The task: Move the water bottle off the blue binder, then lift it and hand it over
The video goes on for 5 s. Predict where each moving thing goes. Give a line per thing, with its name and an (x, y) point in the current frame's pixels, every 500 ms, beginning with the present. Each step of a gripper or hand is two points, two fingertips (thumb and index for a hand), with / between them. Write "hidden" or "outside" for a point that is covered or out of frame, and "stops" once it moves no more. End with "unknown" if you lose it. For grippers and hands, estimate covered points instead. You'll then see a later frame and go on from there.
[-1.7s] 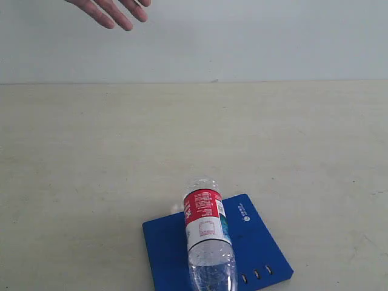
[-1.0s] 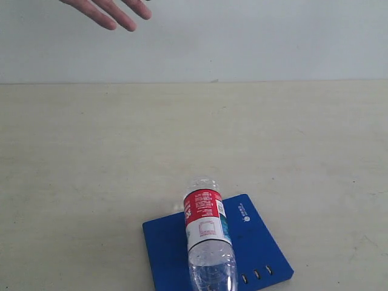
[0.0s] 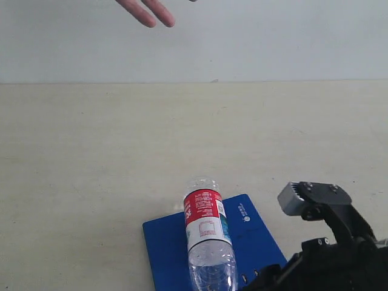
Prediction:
clear water bottle with red label: (209, 241) (208, 241) (207, 241) (206, 241) (182, 238) (218, 202) (280, 170) (342, 156) (362, 133) (345, 135) (350, 150)
human hand: (142, 0)/(194, 0) (144, 0)/(196, 0) (147, 0)/(198, 0) (149, 0)/(200, 0) (145, 0)/(196, 0) (139, 0)/(191, 0) (136, 0)/(189, 0) (136, 0)/(190, 0) (136, 0)/(190, 0) (134, 0)/(188, 0) (131, 0)/(186, 0)
robot's right gripper: outside outside outside outside outside (240, 210)/(260, 209) (318, 139)/(342, 141) (354, 133)/(381, 133) (385, 119)/outside outside (356, 117)/(384, 112)

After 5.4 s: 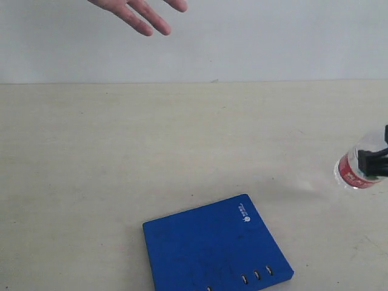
clear water bottle with red label: (369, 158) (365, 171) (368, 165) (370, 152) (364, 145) (372, 149) (374, 152) stops
human hand: (130, 0)/(185, 0) (130, 0)/(186, 0) (128, 0)/(184, 0) (124, 0)/(180, 0) (124, 0)/(180, 0) (122, 0)/(179, 0) (119, 0)/(175, 0) (118, 0)/(175, 0) (119, 0)/(175, 0) (116, 0)/(173, 0) (132, 0)/(189, 0)
robot's left gripper: outside outside outside outside outside outside outside outside outside (2, 212)/(3, 211) (78, 230)/(79, 230)
robot's right gripper: outside (381, 144)/outside (386, 142)/outside outside outside outside outside outside outside/(305, 290) (296, 265)/(302, 263) (286, 239)/(313, 239)

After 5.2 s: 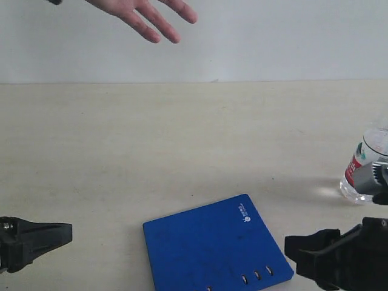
blue ring binder: (212, 250) (212, 250) (212, 250) (212, 250) (212, 250) (206, 259) (201, 266) (198, 268) (186, 280) (180, 285) (175, 258)
human hand: (138, 0)/(195, 0) (135, 0)/(191, 0) (131, 0)/(188, 1) (128, 0)/(184, 1) (124, 0)/(181, 2) (124, 0)/(181, 1) (124, 0)/(181, 1) (124, 0)/(181, 4) (120, 0)/(177, 7) stops
robot's left gripper: (70, 231)/(72, 232) outside (18, 150)/(21, 151) (26, 158)/(28, 159) (26, 158)/(28, 159) (26, 158)/(28, 160) (27, 159)/(29, 160) (29, 166)/(32, 167) stops
robot's right gripper: (284, 247)/(310, 247) outside (295, 286)/(295, 286) (247, 266)/(247, 266) (245, 244)/(245, 244) (242, 277)/(242, 277) (227, 224)/(227, 224) (206, 216)/(206, 216) (226, 222)/(227, 222) (180, 229)/(180, 229) outside

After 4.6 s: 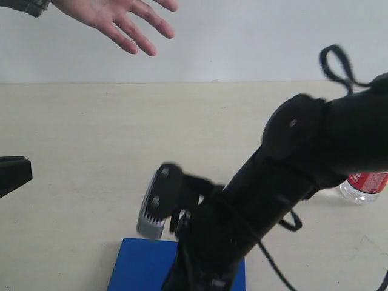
blue ring binder: (179, 286) (174, 250) (181, 226) (181, 226) (159, 239) (146, 249) (146, 249) (146, 249) (146, 248) (146, 247) (148, 251)
human hand: (118, 0)/(175, 8) (118, 0)/(175, 8) (116, 0)/(173, 6) (112, 0)/(169, 8) (110, 0)/(167, 10) (109, 0)/(165, 12) (109, 0)/(167, 12) (108, 0)/(165, 14) (106, 0)/(163, 13) (104, 0)/(161, 12) (103, 0)/(160, 12)
robot's left gripper: (30, 168)/(32, 170) (30, 168)/(32, 170) (30, 168)/(32, 170) (30, 168)/(32, 170) (51, 194)/(53, 194) (55, 204)/(58, 204) (56, 200)/(59, 200) stops
robot's right gripper: outside outside (146, 220)/(146, 220) (230, 168)/(230, 168) (225, 215)/(225, 215) (213, 262)/(213, 262) (195, 230)/(195, 230) (144, 217)/(144, 217) (151, 213)/(151, 213) (178, 188)/(178, 188) (150, 195)/(150, 195)

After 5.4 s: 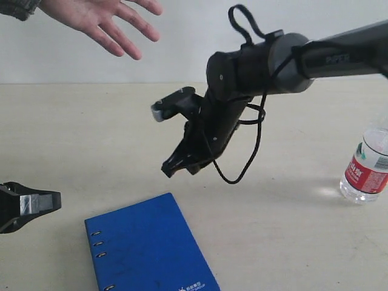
blue ring binder: (150, 255) (150, 255) (170, 246) (186, 237) (189, 231) (191, 223) (193, 214) stops
human hand: (103, 0)/(160, 12) (101, 0)/(158, 16) (100, 0)/(156, 17) (99, 0)/(155, 16) (98, 0)/(153, 16) (96, 0)/(151, 17) (95, 0)/(150, 19) (91, 0)/(145, 18) (88, 0)/(142, 18) (90, 0)/(145, 16) (92, 0)/(147, 10)
robot's left gripper: (57, 199)/(60, 199) (50, 245)/(52, 245) (31, 219)/(33, 219) (24, 203)/(26, 203) (19, 196)/(21, 196) (34, 205)/(36, 206) (57, 235)/(58, 235) (83, 242)/(90, 242) (95, 224)/(114, 216) (129, 209)/(150, 208) (136, 206)/(156, 205)
robot's right gripper: (188, 171)/(188, 171) (61, 272)/(61, 272) (103, 251)/(103, 251) (129, 217)/(129, 217) outside outside (190, 274)/(190, 273) (204, 210)/(204, 210) (227, 206)/(251, 204) (227, 217)/(251, 217) (227, 205)/(250, 202)

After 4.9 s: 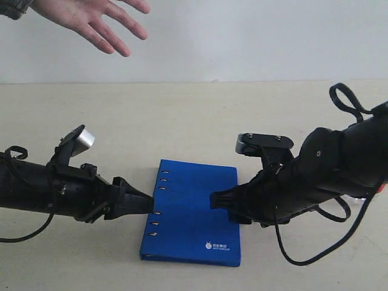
blue ring binder: (193, 212) (193, 212) (193, 212) (193, 212) (193, 212) (193, 212) (193, 212) (191, 212) (178, 212) (166, 212) (158, 212)
human hand: (93, 0)/(148, 10) (90, 0)/(145, 7) (88, 0)/(143, 5) (87, 0)/(141, 2) (85, 0)/(139, 0) (80, 0)/(134, 0) (65, 0)/(118, 0) (52, 0)/(104, 0) outside outside outside
robot's left gripper: (134, 205)/(155, 204) (137, 191)/(156, 191) (137, 186)/(155, 187) stops
robot's right gripper: (229, 217)/(252, 217) (249, 102)/(272, 79) (316, 257)/(335, 228) (336, 249)/(344, 255) (325, 244)/(356, 253) (273, 263)/(300, 265) (232, 212)/(255, 215) (216, 224)/(236, 227) (178, 209)/(193, 210) (186, 209)/(187, 209) (170, 196)/(180, 197)

